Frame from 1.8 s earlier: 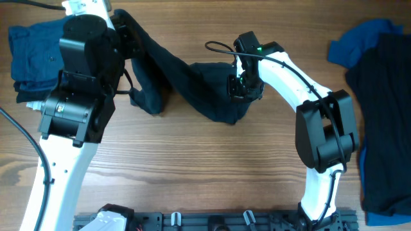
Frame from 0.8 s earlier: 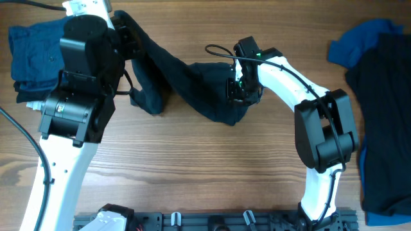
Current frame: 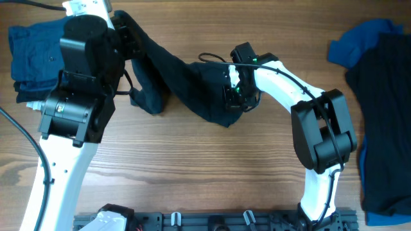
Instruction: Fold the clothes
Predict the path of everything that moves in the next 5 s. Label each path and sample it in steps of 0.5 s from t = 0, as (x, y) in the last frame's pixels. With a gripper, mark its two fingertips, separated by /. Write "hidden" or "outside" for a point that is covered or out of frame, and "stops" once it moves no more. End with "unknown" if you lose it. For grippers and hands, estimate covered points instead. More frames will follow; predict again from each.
dark teal T-shirt: (182, 81) (182, 81) (182, 81) (186, 87) (190, 92) stops
robot's left gripper: (120, 17)/(121, 17) (120, 17)/(121, 17) (120, 17)/(122, 17) (120, 17)/(122, 17) (120, 18)/(122, 17) (123, 21)/(126, 20) (128, 28)/(131, 27) (118, 45)/(124, 43) (137, 87)/(147, 84) (148, 96)/(156, 95) (161, 98)/(166, 99)
robot's right gripper: (226, 110)/(227, 110) (218, 112)/(228, 111) (216, 112)/(228, 110) (216, 114)/(226, 112) (218, 114)/(226, 112) (221, 113)/(224, 112) stops

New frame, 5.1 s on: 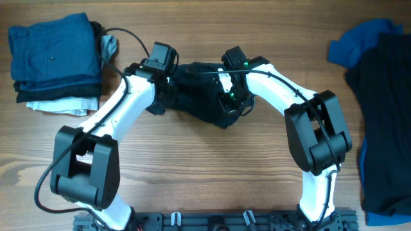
dark teal T-shirt: (190, 92) (190, 92) (190, 92) (190, 92) (190, 92) (190, 92) (190, 92) (191, 91) (196, 65) (217, 92) (224, 109)
robot's left gripper: (161, 96)/(166, 96) (158, 101)/(169, 102) (158, 103)/(170, 103) (157, 101)/(164, 102) (154, 96)/(158, 96) (155, 95)/(155, 95) (153, 96)/(157, 96) (152, 81)/(152, 81) (109, 24)/(109, 24) (106, 50)/(106, 50) (106, 70)/(106, 70)
robot's right gripper: (224, 113)/(224, 113) (224, 113)/(224, 113) (224, 113)/(225, 113) (224, 113)/(225, 113) (224, 113)/(225, 113) (224, 113)/(224, 113) (224, 113)/(224, 113) (224, 102)/(224, 102) (300, 56)/(300, 56) (354, 57)/(354, 57) (380, 84)/(380, 84)

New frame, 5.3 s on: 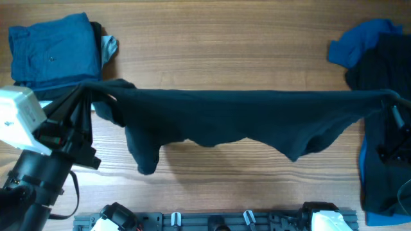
dark teal T-shirt: (228, 119) (227, 126) (232, 105) (234, 89) (227, 91) (219, 92) stops
robot's left gripper: (88, 83)/(88, 83) (85, 87)/(85, 87) (86, 78)/(86, 78) (116, 42)/(116, 42) (91, 90)/(91, 90) (174, 11)/(174, 11) (157, 11)/(184, 9) (121, 48)/(141, 39) (125, 53)/(144, 45) stops
robot's right gripper: (387, 93)/(387, 93) (374, 95)/(374, 95) (371, 96)/(371, 96) (357, 70)/(357, 70) (367, 95)/(368, 95) (309, 24)/(310, 24) (280, 28)/(304, 32) (300, 46)/(307, 47) (290, 56)/(294, 57) (286, 56)/(293, 57) (285, 58)/(291, 60)

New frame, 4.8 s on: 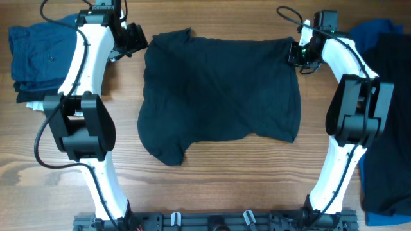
robot's left gripper: (125, 53)/(145, 45) (125, 53)/(145, 45) (125, 53)/(145, 45) (125, 53)/(145, 45) (125, 53)/(145, 45) (125, 53)/(145, 45) (124, 53)/(145, 45) (119, 56)/(145, 46) (121, 56)/(144, 48) (124, 66)/(146, 58) (124, 66)/(146, 58)
robot's right gripper: (285, 59)/(291, 61) (281, 56)/(292, 59) (293, 59)/(294, 59) (288, 58)/(290, 59) (290, 53)/(290, 53) (293, 36)/(294, 36) (295, 17)/(295, 18) (305, 66)/(309, 67) (289, 81)/(299, 83) (287, 81)/(293, 82) (289, 75)/(297, 76)

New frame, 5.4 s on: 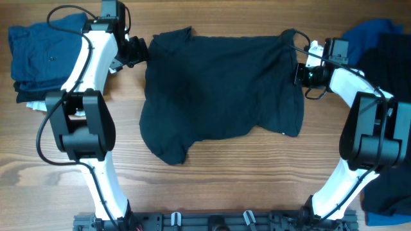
robot's right gripper: (291, 76)/(294, 77) (295, 72)/(296, 72) (293, 77)/(296, 78) (288, 77)/(294, 79) (289, 77)/(291, 78) (292, 75)/(292, 75) (294, 70)/(302, 72) (289, 70)/(297, 72) (281, 71)/(288, 73) (284, 73)/(293, 75) (287, 72)/(298, 75)

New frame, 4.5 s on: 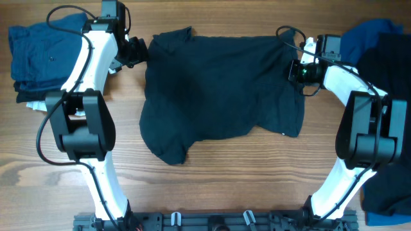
robot's right gripper: (284, 73)/(293, 75) (287, 72)/(298, 75) (289, 74)/(302, 77) (300, 75)/(301, 75) (301, 76)/(301, 76) (315, 81)/(315, 81) (296, 98)/(307, 102) (294, 95)/(301, 98) (294, 97)/(301, 100) (293, 98)/(295, 99) (292, 95)/(295, 96)

